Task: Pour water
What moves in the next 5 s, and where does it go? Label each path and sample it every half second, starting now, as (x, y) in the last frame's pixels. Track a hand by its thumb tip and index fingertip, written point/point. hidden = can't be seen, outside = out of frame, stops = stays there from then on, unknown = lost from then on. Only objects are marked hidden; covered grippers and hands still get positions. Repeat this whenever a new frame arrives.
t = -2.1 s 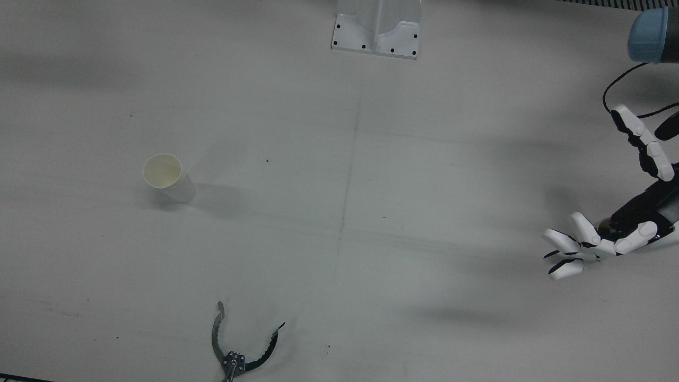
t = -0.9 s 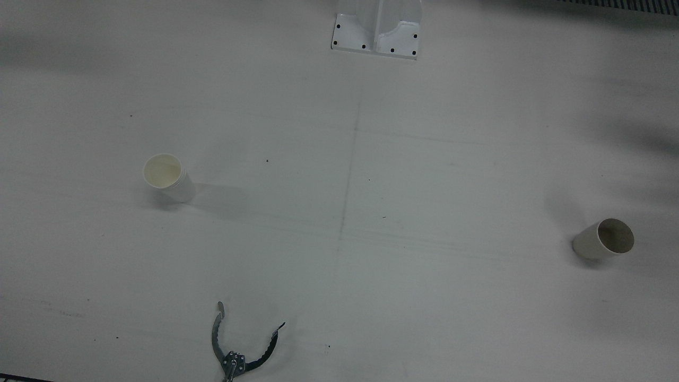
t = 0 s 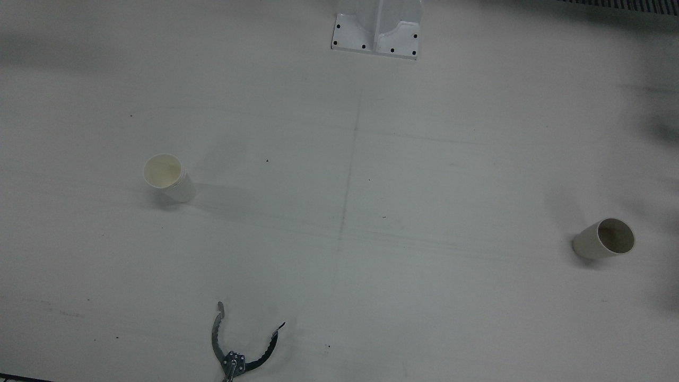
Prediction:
right robot hand: outside outside outside (614, 174)/(617, 276) (616, 177)/(628, 287) (618, 181)/(642, 301) (612, 190)/(643, 309) (602, 196)/(629, 306) (595, 196)/(615, 298) (588, 196)/(602, 290) (585, 201)/(592, 283)

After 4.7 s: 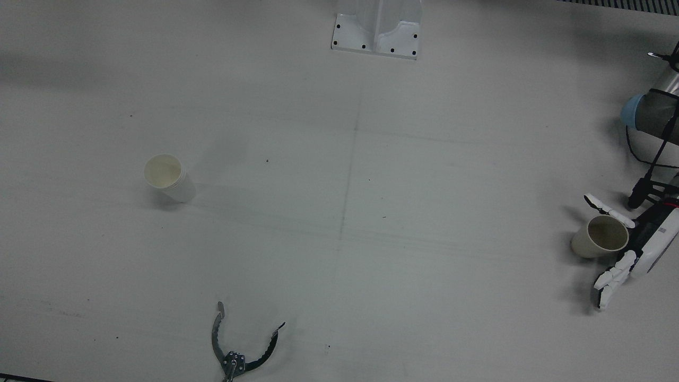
grey-beige cup: (599, 237) (602, 237) (604, 237) (610, 237) (626, 240) (651, 240) (660, 236) (666, 232) (665, 227) (664, 222) (666, 220)
right robot hand: (586, 196)/(596, 286) (584, 205)/(590, 280) (582, 214)/(583, 274) (584, 221)/(582, 270) (600, 223)/(597, 270) (629, 220)/(624, 257) (646, 216)/(638, 252) (655, 213)/(650, 249) (648, 210)/(658, 246) (640, 208)/(666, 243) (642, 206)/(667, 243)

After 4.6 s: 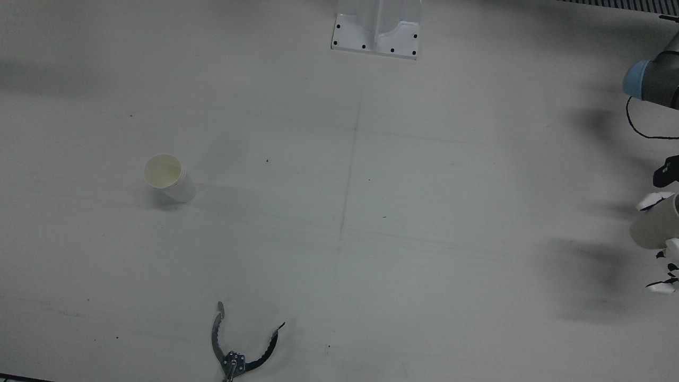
grey-beige cup: (664, 221) (666, 220) (668, 220) (672, 222) (678, 226) stops
left robot hand: outside outside outside outside (98, 153)/(22, 237) (146, 142)/(84, 227) (162, 140)/(109, 220) (176, 139)/(132, 214) (189, 139)/(153, 209) (197, 147)/(166, 206) (202, 157)/(178, 203)

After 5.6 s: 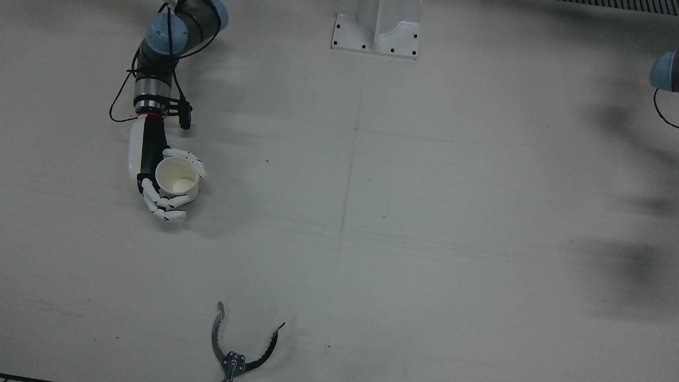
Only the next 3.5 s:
white paper cup: (177, 178) (159, 177) (141, 175) (89, 173) (38, 170) (24, 167) (9, 163) (13, 157)
grey-beige cup: hidden hidden (678, 225) (646, 236) (607, 244) (540, 222) (473, 201) (412, 184)
left robot hand: (204, 175)/(190, 197) (186, 177)/(170, 199) (169, 179)/(151, 200) (120, 177)/(99, 199) (71, 174)/(48, 198) (49, 168)/(28, 195) (28, 162)/(8, 192) (33, 158)/(13, 189)
right robot hand: outside outside outside outside (570, 215)/(583, 266) (508, 194)/(513, 241) (446, 174)/(444, 216) (390, 161)/(384, 199)

